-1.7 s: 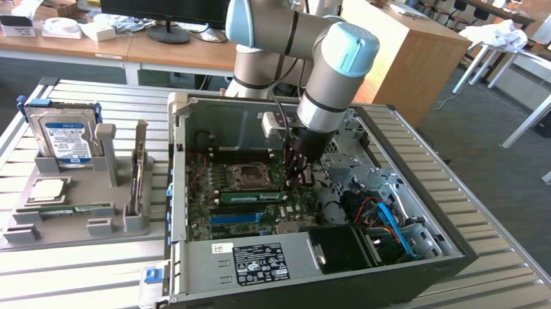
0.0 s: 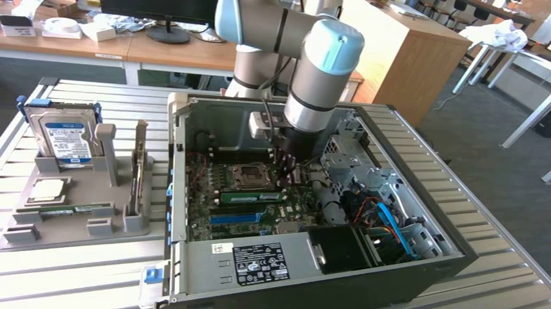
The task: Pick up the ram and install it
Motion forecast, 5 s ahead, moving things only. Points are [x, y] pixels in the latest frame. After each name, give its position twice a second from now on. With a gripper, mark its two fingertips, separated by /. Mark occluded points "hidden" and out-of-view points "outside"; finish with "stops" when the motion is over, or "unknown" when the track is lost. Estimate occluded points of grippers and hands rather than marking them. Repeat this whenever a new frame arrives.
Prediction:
gripper: [276, 191]/[276, 191] [273, 191]/[273, 191] [269, 191]/[269, 191] [266, 191]/[266, 191] [265, 191]/[265, 191] [265, 190]/[265, 190] [265, 190]/[265, 190] [261, 190]/[261, 190] [255, 190]/[255, 190] [250, 190]/[250, 190] [245, 190]/[245, 190]

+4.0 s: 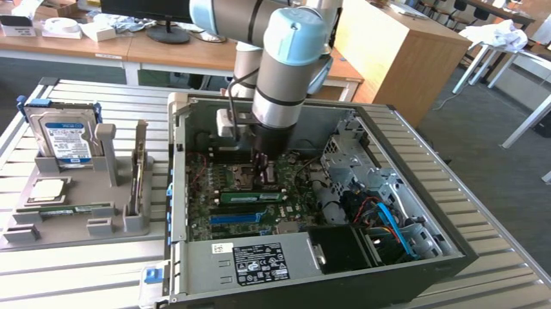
gripper: [255, 190]/[255, 190] [250, 190]/[250, 190] [245, 190]/[245, 190] [243, 190]/[243, 190] stops

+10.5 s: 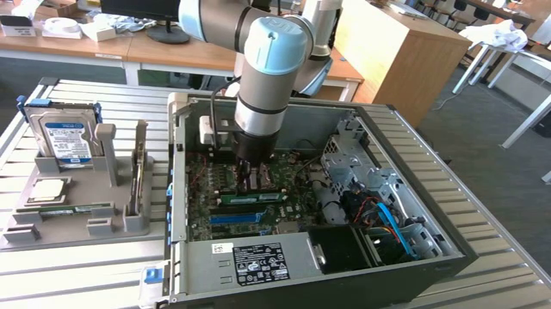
gripper: [240, 196]/[240, 196] [240, 196]/[240, 196] [240, 195]/[240, 195] [241, 191]/[241, 191] [242, 187]/[242, 187] [243, 182]/[243, 182] [244, 177]/[244, 177] [246, 171]/[246, 171] [247, 165]/[247, 165] [248, 160]/[248, 160] [249, 156]/[249, 156]

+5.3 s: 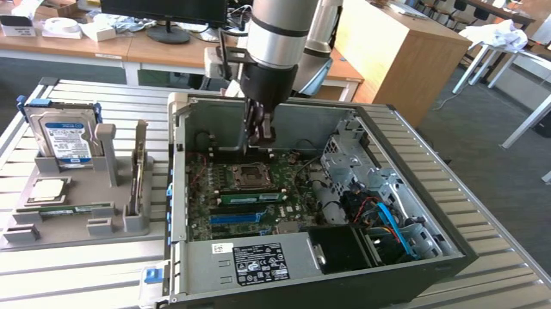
gripper: [249, 154]/[249, 154] [250, 151]/[250, 151] [251, 149]/[251, 149] [251, 149]/[251, 149] [253, 149]/[253, 149] [258, 149]/[258, 149] [262, 149]/[262, 149] [268, 149]/[268, 149] stops

